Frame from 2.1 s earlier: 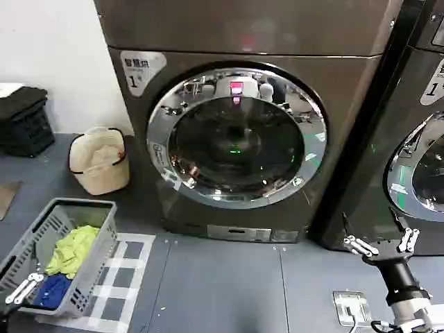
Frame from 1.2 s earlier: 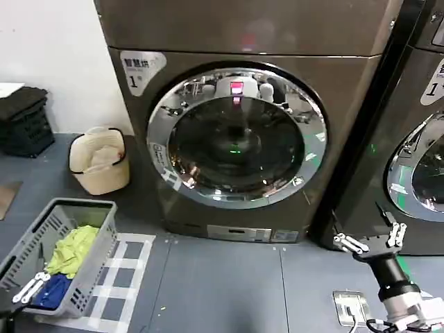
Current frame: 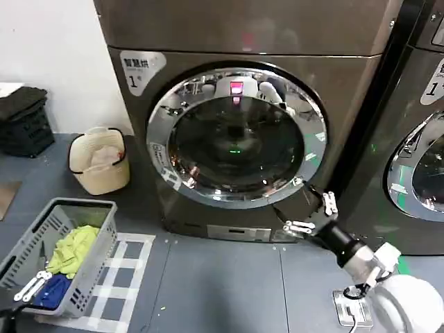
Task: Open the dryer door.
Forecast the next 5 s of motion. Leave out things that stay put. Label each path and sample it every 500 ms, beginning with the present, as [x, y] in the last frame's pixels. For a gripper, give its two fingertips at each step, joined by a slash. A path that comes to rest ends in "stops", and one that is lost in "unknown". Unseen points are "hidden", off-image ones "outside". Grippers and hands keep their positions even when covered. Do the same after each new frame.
robot's left gripper: outside/[43, 232] outside/[45, 232] [1, 235]/[52, 232] [1, 235]/[53, 232] [2, 235]/[53, 233] [2, 236]/[53, 233] [4, 236]/[54, 234] stops
robot's right gripper: [257, 199]/[281, 179] [243, 197]/[265, 177] [225, 184]/[246, 166] [203, 180]/[224, 161] [191, 176]/[212, 157] [184, 174]/[204, 156] [177, 174]/[196, 157] [169, 175]/[188, 158] [158, 173]/[177, 156] [151, 168]/[170, 152] [148, 168]/[167, 152]

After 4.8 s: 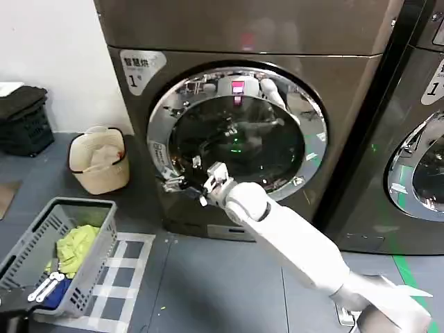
round chrome-rimmed glass dryer door: [237, 137] [237, 137] [237, 137] [236, 138] [231, 141] [229, 147] [228, 157] [230, 170] [234, 184] [239, 195] [249, 200]
robot's left gripper: [6, 236]/[56, 234] [6, 236]/[56, 234] [6, 236]/[56, 234] [7, 236]/[57, 234] [8, 236]/[58, 234] [8, 230]/[56, 228] [19, 204]/[63, 205] [43, 178]/[83, 183] [89, 165]/[122, 177] [134, 169]/[160, 187] [170, 186]/[188, 209]
robot's right gripper: [149, 167]/[169, 151] [145, 169]/[164, 153] [140, 169]/[159, 153] [132, 173]/[150, 155] [122, 186]/[140, 166] [122, 206]/[138, 181] [120, 235]/[135, 203] [129, 272]/[140, 231] [148, 309]/[153, 261] outside/[165, 282] outside/[181, 289]

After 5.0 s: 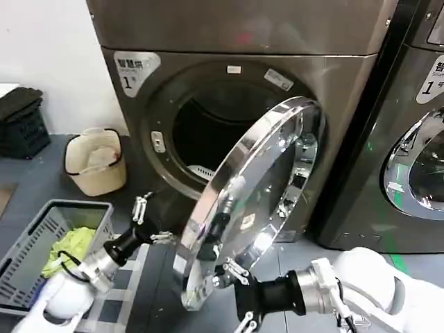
round chrome-rimmed glass dryer door: [250, 200] [253, 201] [254, 202] [264, 208] [280, 218] [310, 227] [359, 232] [384, 229] [399, 225] [407, 219] [411, 209]
robot's left gripper: [171, 187]/[189, 210] [189, 201]/[202, 227] [204, 205]/[215, 231] [218, 209]/[227, 235] [241, 212]/[249, 239] [270, 218]/[275, 246] [300, 217]/[304, 247] [324, 221]/[327, 251] [344, 217]/[346, 248] [356, 211]/[359, 241] [370, 204]/[373, 234]
robot's right gripper: outside/[181, 290] [197, 324]/[202, 274] [222, 305]/[227, 260] [259, 276]/[269, 242] [320, 259]/[339, 232] [412, 248]/outside outside outside outside stops

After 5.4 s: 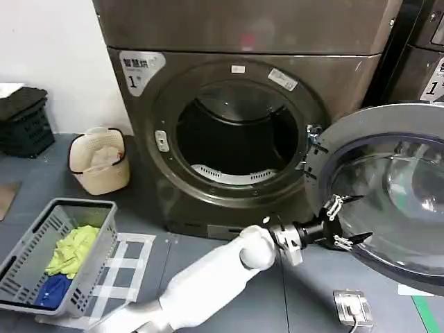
robot's left gripper: [374, 202]/[379, 233] [375, 204]/[382, 235] [350, 206]/[362, 238] [263, 195]/[282, 224] [186, 181]/[208, 200] [115, 187]/[140, 194] [68, 201]/[95, 199] [37, 222]/[63, 214] [9, 247]/[33, 231] [6, 270]/[25, 248] [19, 285]/[38, 262]

